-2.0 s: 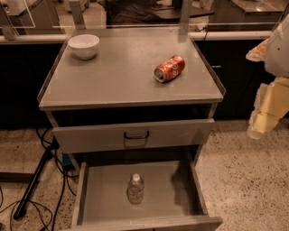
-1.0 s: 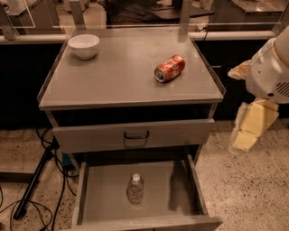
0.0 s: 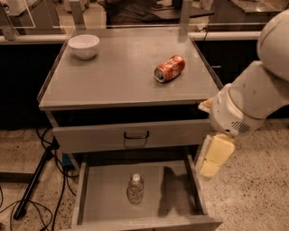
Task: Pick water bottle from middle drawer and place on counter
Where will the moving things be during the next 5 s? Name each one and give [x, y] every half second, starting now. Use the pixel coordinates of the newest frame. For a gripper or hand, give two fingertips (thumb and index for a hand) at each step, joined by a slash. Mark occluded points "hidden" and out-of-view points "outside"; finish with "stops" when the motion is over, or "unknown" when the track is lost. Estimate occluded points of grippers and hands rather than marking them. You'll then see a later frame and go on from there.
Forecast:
robot gripper: [204, 177]/[199, 107] [195, 185]/[192, 115] [193, 187]/[190, 117] [180, 189]/[182, 127] [167, 192]/[174, 136] [162, 196]/[170, 140] [158, 200]/[165, 144] [149, 203]/[158, 150] [145, 202]/[155, 151] [142, 202]/[153, 153] [143, 203]/[152, 153]

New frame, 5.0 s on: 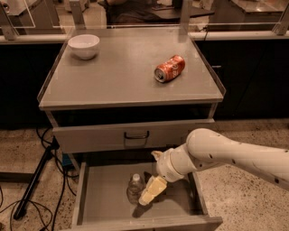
robot gripper: [143, 203]/[152, 153] [141, 204]/[150, 157] [139, 205]/[148, 160] [141, 202]/[148, 159] [139, 209]/[143, 166] [138, 211]/[141, 167] [136, 213]/[139, 169] [134, 211]/[136, 172] [131, 203]/[133, 179] [131, 199]/[133, 180] [131, 198]/[133, 181]

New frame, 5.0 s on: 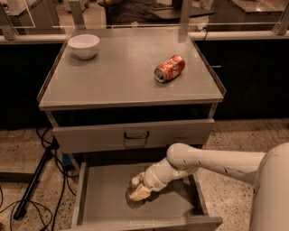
clear plastic water bottle: [135, 192] [135, 192] [133, 189] [131, 184] [130, 179] [131, 176] [132, 172] [135, 158] [135, 160] [134, 156] [133, 142]
robot gripper: [131, 198]/[133, 181] [130, 197]/[132, 180] [128, 194]/[131, 176] [126, 189]/[127, 170] [125, 185]/[127, 166] [125, 181]/[128, 162] [126, 178]/[128, 159] [128, 164]/[131, 143] [129, 166]/[131, 144] [128, 161]/[131, 139] [126, 146]/[129, 123]
human hand: outside outside [144, 6]/[145, 10] [140, 6]/[142, 10] [143, 5]/[145, 9] [149, 4]/[151, 7] [156, 3]/[157, 6] [148, 5]/[149, 8] [146, 6]/[147, 9] [145, 6]/[146, 9] outside

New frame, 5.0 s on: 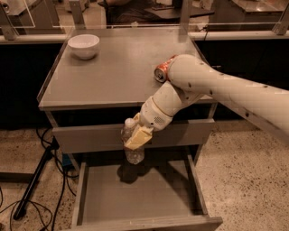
clear plastic water bottle: [133, 142] [134, 138] [135, 134] [136, 130] [138, 120] [141, 111] [143, 106] [145, 95] [147, 90] [145, 85] [144, 82]
robot gripper: [126, 146]/[129, 123] [128, 142]/[131, 118] [129, 139]/[132, 113] [129, 134]/[133, 109] [132, 125]/[135, 98] [134, 116]/[138, 87] [136, 111]/[140, 82] [138, 101]/[143, 70] [140, 96]/[145, 64] [139, 89]/[145, 58] [138, 85]/[144, 54]
human hand: outside outside outside outside outside outside [140, 12]/[131, 16] [136, 22]/[131, 24] outside outside outside

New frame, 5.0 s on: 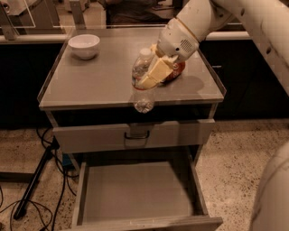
clear plastic water bottle: [144, 82] [145, 65] [141, 55] [134, 51] [123, 51] [116, 50] [114, 53] [112, 55] [110, 58] [108, 61] [107, 61]
robot gripper: [138, 85]/[144, 54] [139, 69]/[146, 37] [135, 59]/[143, 27] [127, 54]/[136, 24] [118, 53]/[127, 24] [111, 52]/[119, 24] [108, 54]/[114, 28] [105, 55]/[110, 30] [102, 59]/[107, 33] [100, 61]/[106, 36] [99, 61]/[104, 37]

